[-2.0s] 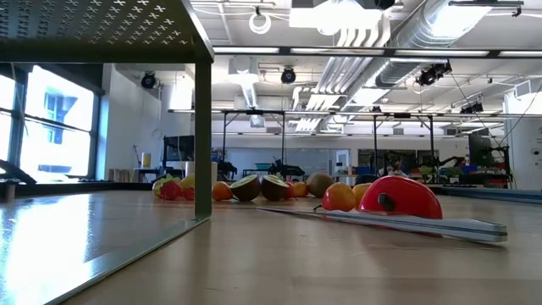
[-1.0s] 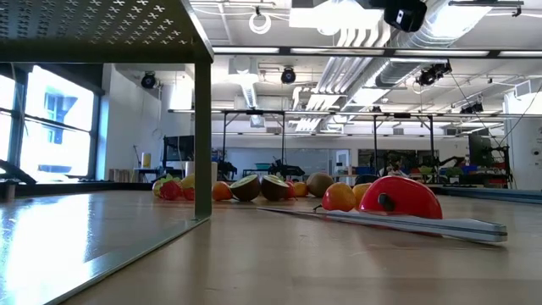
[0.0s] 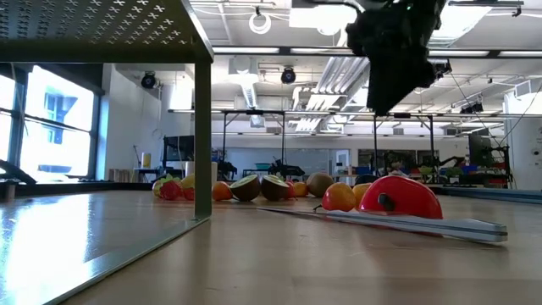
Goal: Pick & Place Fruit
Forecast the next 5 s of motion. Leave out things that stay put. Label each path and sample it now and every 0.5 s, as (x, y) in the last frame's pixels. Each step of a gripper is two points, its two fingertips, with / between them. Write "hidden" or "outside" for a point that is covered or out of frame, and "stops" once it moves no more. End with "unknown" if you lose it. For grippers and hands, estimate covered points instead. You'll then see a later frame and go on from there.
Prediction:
robot's right gripper: (371, 111)/(379, 118) (389, 172)/(406, 168) (382, 186)/(399, 182) (391, 193)/(396, 189) (399, 201)/(401, 197) (392, 201)/(394, 198) stops

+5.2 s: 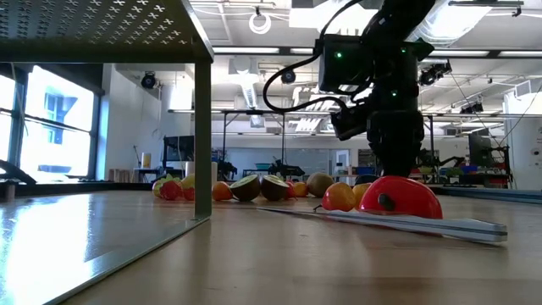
robot's right gripper: (394, 200)/(395, 199) (377, 155)/(379, 158) (351, 66)/(355, 76) outside/(333, 3) outside outside outside outside outside outside outside

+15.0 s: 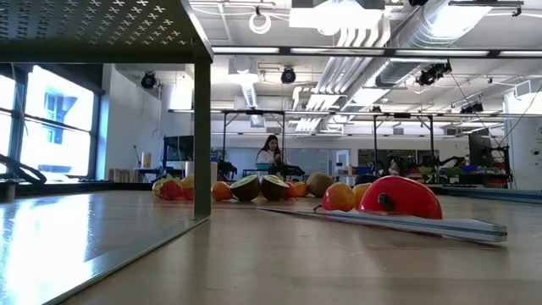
robot's right gripper: outside outside outside outside outside outside outside/(363, 15) (350, 86)/(362, 95) (350, 159)/(363, 161) (362, 193)/(374, 192) (363, 194)/(372, 193)

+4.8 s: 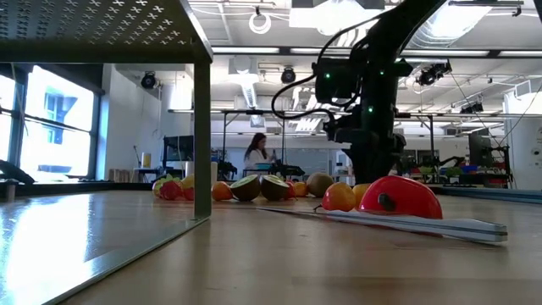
robot's right gripper: (362, 194)/(373, 192) (365, 193)/(370, 193) (357, 169)/(362, 170) (327, 70)/(332, 77) outside outside outside stops

